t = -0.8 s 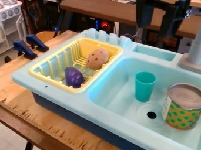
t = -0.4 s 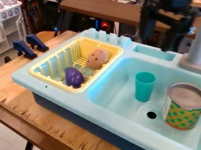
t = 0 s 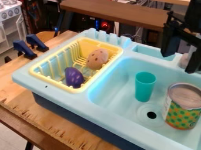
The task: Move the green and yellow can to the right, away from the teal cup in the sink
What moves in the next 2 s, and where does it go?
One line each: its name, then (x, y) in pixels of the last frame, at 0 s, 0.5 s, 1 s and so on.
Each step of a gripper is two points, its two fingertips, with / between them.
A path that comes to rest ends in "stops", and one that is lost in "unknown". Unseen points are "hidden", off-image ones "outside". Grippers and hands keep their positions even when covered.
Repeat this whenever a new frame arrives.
green and yellow can: (183, 106) (183, 106) (183, 106) (185, 120) (187, 128)
black robot gripper: (167, 55)/(191, 72) (165, 72)/(188, 88) (171, 82)/(193, 99) (175, 97)/(198, 115) (178, 106)/(200, 125)

